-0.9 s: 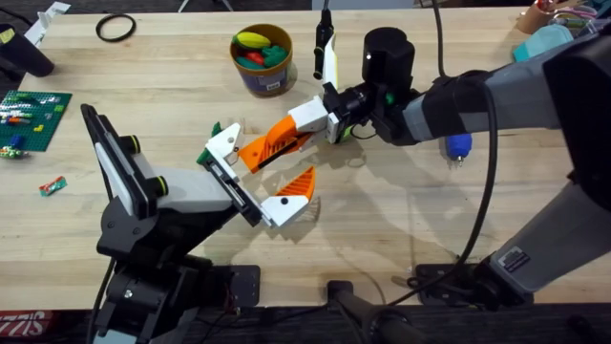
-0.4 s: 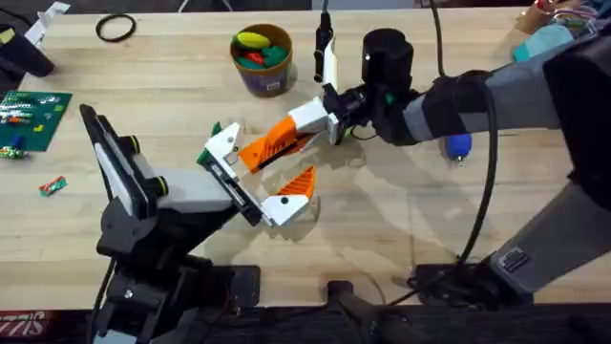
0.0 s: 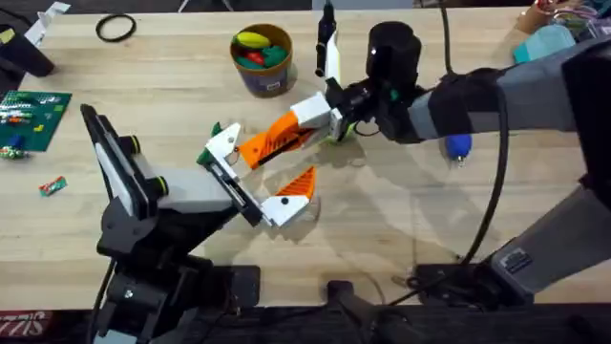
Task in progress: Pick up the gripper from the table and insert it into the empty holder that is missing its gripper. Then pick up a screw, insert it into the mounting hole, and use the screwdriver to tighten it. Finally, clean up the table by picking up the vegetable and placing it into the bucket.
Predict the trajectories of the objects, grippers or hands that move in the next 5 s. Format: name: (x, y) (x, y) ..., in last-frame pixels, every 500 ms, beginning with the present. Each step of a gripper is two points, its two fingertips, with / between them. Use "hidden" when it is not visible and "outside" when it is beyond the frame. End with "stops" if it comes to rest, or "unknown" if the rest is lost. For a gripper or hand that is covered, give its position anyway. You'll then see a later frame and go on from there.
left gripper: (276, 126)/(314, 166) (276, 126)/(314, 166) (276, 126)/(314, 165) (275, 125)/(313, 164) (274, 123)/(311, 161) (281, 130)/(317, 173) (282, 132)/(317, 175) (286, 136)/(320, 181) (292, 142)/(323, 189) (298, 147)/(327, 197) (299, 149)/(327, 199)
right gripper: (258, 162)/(265, 158) (254, 159)/(264, 154) (254, 160)/(264, 155) (251, 159)/(260, 154) (245, 158)/(255, 154) (239, 161)/(251, 157) (237, 162)/(249, 158) (241, 152)/(253, 153) (246, 139)/(259, 148) (251, 127)/(265, 143) (281, 124)/(292, 148)

